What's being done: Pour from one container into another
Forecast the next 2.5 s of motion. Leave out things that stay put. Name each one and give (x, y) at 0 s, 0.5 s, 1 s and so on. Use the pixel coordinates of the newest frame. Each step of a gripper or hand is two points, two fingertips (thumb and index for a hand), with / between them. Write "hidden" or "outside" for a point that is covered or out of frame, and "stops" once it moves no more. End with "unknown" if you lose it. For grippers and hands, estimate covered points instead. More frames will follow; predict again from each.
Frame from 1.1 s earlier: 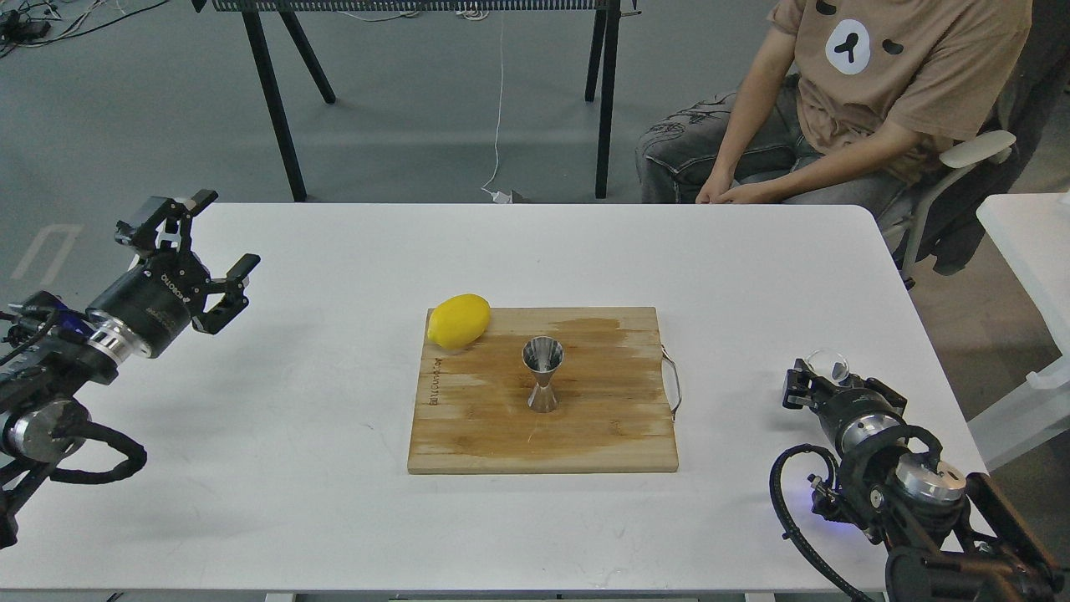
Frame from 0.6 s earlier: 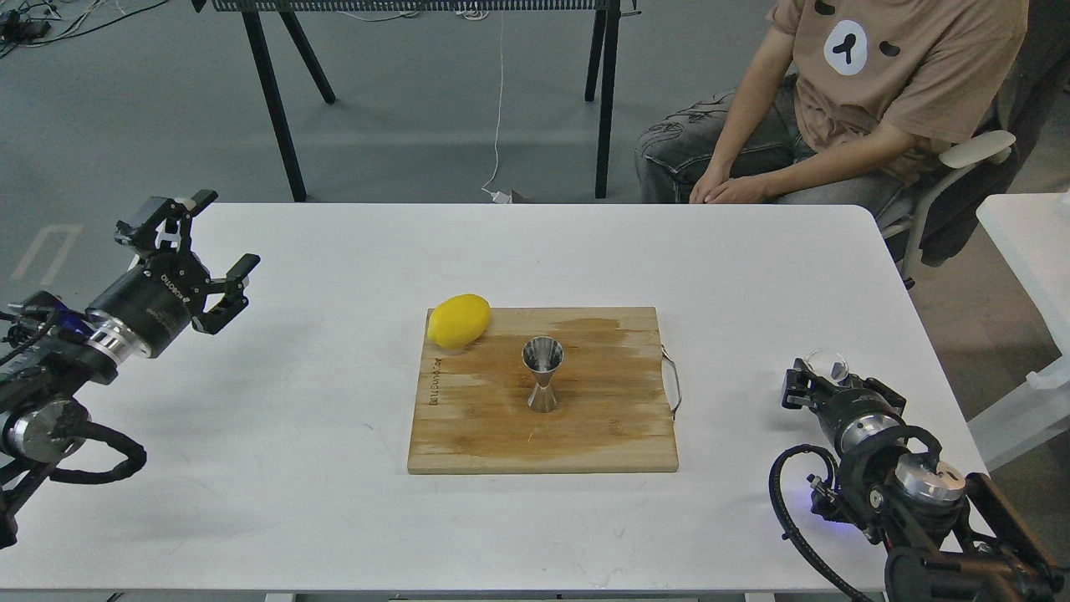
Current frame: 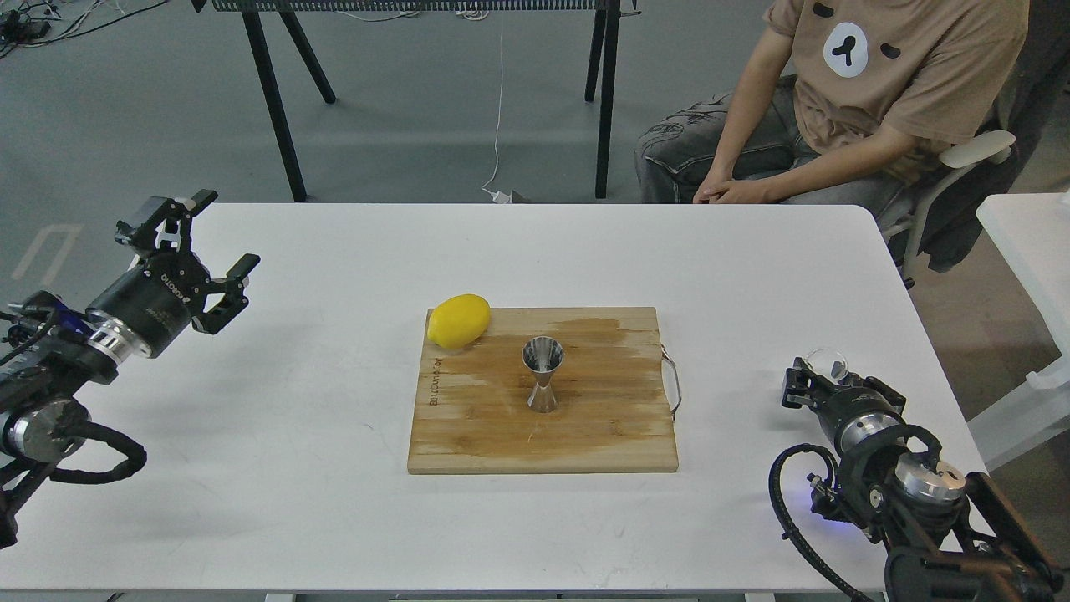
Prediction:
hand on the left: (716, 194)/(702, 204) (712, 194)/(698, 204) (711, 194)/(697, 204) (721, 197)/(710, 206) (736, 191)/(723, 202) (751, 189)/(737, 201)
hand on the right: (707, 189)/(706, 201) (709, 184)/(706, 201) (709, 187)/(707, 201) (720, 193)/(716, 202) (732, 191)/(733, 201) (744, 192)/(747, 202)
robot's right gripper: (855, 371)/(790, 363) (847, 367)/(782, 361) (847, 367)/(782, 361) (872, 334)/(803, 332) (944, 165)/(858, 204) unknown

